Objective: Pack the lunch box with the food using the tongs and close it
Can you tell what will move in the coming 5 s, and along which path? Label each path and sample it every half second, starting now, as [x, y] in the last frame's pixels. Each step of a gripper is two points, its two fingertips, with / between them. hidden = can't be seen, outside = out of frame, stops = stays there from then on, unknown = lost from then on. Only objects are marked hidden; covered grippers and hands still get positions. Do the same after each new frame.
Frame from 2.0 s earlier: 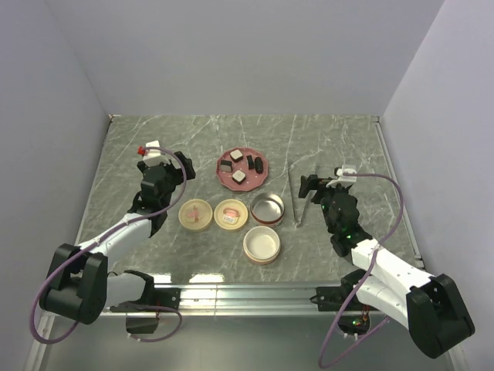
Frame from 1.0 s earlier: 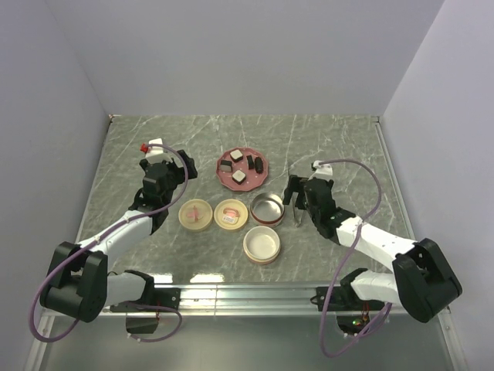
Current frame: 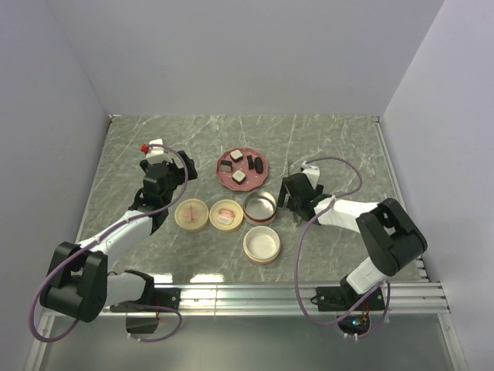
metal tongs: [299, 193] [297, 192] [296, 187] [289, 174] [274, 165] [267, 173] [266, 175] [264, 175] [264, 175] [262, 177] [266, 173]
robot's right gripper: [284, 199]/[306, 204] [289, 198]/[302, 201] [293, 196]/[302, 198] [290, 179]/[300, 180] [271, 177]/[280, 175] [266, 186]/[274, 183] [267, 185]/[275, 183] [265, 186]/[273, 183] [266, 185]/[275, 183] [263, 188]/[271, 186] [268, 187]/[269, 186]

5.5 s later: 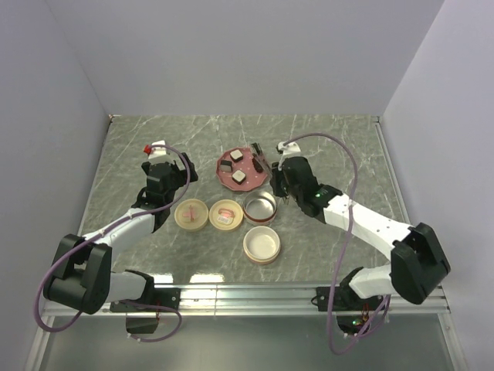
metal tongs: [269, 170] [272, 189] [274, 210] [276, 219] [276, 221] [275, 222] [278, 218] stops
black and yellow sushi piece: [256, 148] [257, 165] [258, 184] [259, 195] [259, 202] [253, 209] stops
robot's right gripper: [272, 182]/[275, 181] [277, 204]/[282, 202] [279, 223]/[283, 222] [282, 235]/[286, 234] [279, 235]/[288, 233] [277, 234]/[290, 231] [275, 231]/[297, 227] [284, 231]/[309, 230] [283, 227]/[307, 226] [279, 231]/[300, 229] [279, 243]/[298, 240]

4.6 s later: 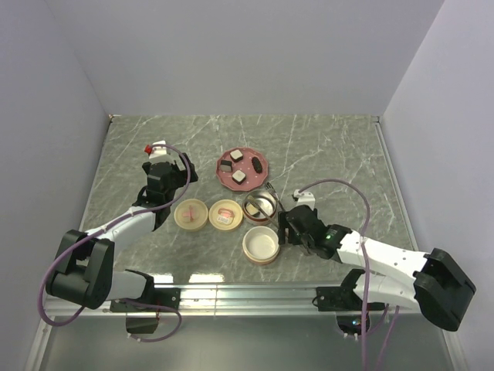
metal tongs: [280, 217] [279, 219] [289, 226] [288, 223] [289, 224] [297, 203] [300, 185] [297, 184] [294, 182] [298, 186] [295, 186]
robot's right gripper: [278, 233]/[299, 231] [281, 243]/[297, 241] [283, 239]/[295, 238] [283, 238]/[294, 237] [287, 237]/[292, 237] [292, 210]/[297, 210] [294, 193]/[298, 194] [295, 191]/[302, 194] [300, 192]/[313, 197] [290, 198]/[303, 202] [288, 198]/[294, 199]

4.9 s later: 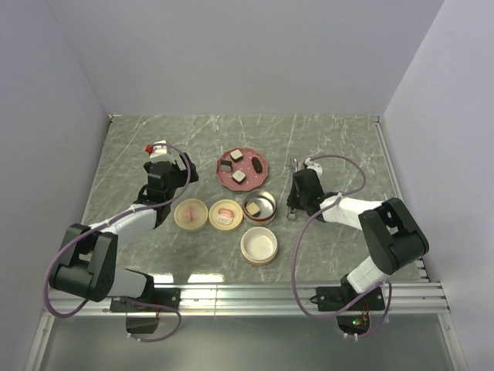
metal tongs: [293, 188] [303, 179] [305, 179] [305, 179] [305, 179] [303, 179] [298, 178] [287, 174] [300, 170] stops
robot's right gripper: [289, 199]/[294, 200] [297, 190]/[303, 190] [298, 189]/[307, 190] [294, 187]/[309, 188] [297, 193]/[307, 194] [298, 193]/[303, 193] [294, 191]/[299, 191] [287, 187]/[292, 187] [301, 189]/[305, 188] [299, 190]/[305, 188] [296, 189]/[305, 186]

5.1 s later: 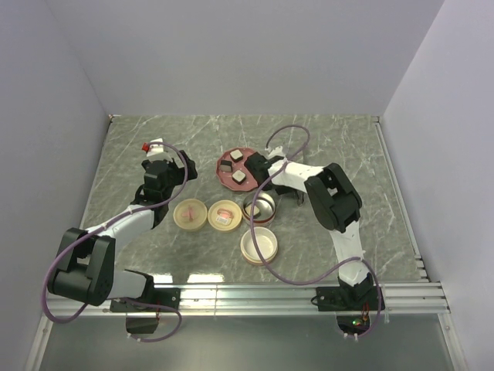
metal tongs: [298, 172] [296, 173] [296, 173] [296, 173] [295, 173] [295, 171] [294, 174] [288, 171] [283, 172] [278, 176] [274, 179]
robot's right gripper: [294, 189]/[303, 186] [286, 195]/[297, 192] [286, 182]/[302, 183] [286, 183]/[307, 185] [283, 183]/[304, 186] [291, 183]/[295, 184] [293, 187]/[296, 188] [288, 184]/[292, 184] [283, 186]/[286, 185] [277, 192]/[280, 191] [275, 193]/[279, 192]

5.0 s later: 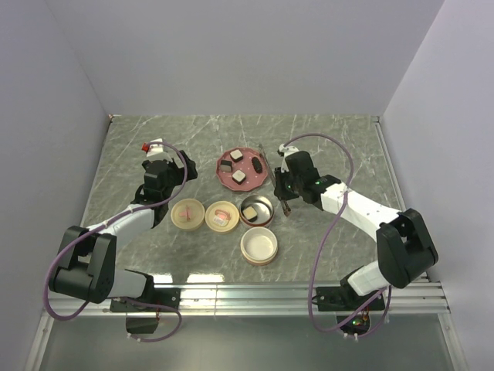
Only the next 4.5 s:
metal tongs: [274, 179] [273, 180] [272, 179] [271, 176] [272, 176] [271, 179] [269, 180] [267, 180] [271, 178] [272, 192]
robot's right gripper: [275, 193]/[279, 192] [275, 193]/[281, 192] [274, 192]/[281, 190] [273, 188]/[280, 187] [273, 189]/[281, 187] [274, 190]/[282, 188] [271, 194]/[279, 191] [271, 194]/[277, 192] [276, 188]/[282, 186] [276, 207]/[283, 205]

